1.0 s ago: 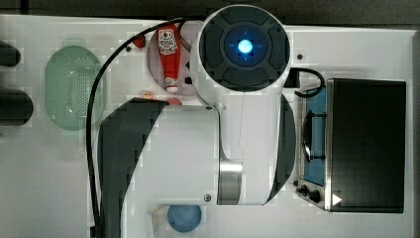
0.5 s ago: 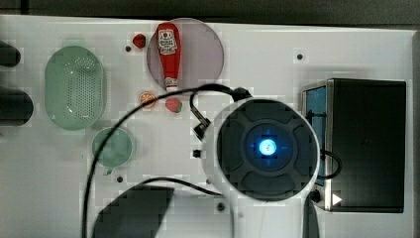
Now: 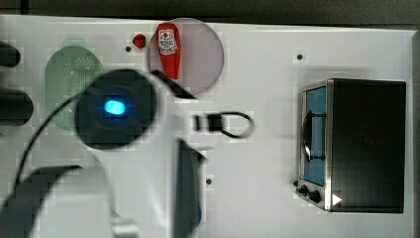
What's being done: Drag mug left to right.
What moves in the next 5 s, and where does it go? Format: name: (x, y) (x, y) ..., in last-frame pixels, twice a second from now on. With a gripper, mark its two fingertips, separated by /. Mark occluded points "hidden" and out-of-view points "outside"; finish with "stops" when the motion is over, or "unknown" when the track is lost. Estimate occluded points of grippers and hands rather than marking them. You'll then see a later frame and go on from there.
green mug: hidden hidden hidden (113, 147) (113, 147) (113, 147) (128, 147) (155, 146) (177, 145) (189, 145) (210, 144)
gripper: (189, 154)/(155, 127) (137, 151)/(103, 142) (140, 145)/(108, 140) (149, 150)/(121, 148) (144, 157)/(121, 157) (138, 153)/(128, 153) (153, 151)/(145, 151) (184, 147)/(175, 146) (203, 146)/(194, 146) (216, 145)/(207, 145) (236, 144)/(227, 144)

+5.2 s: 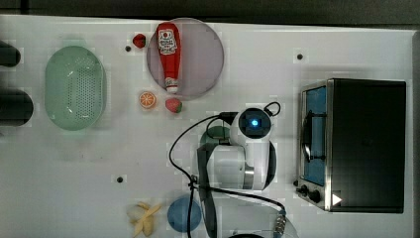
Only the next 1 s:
green mug: (219, 144) (230, 145) (230, 145)
gripper: (244, 146)/(235, 146) (258, 147)/(246, 147) (264, 152)/(235, 149)

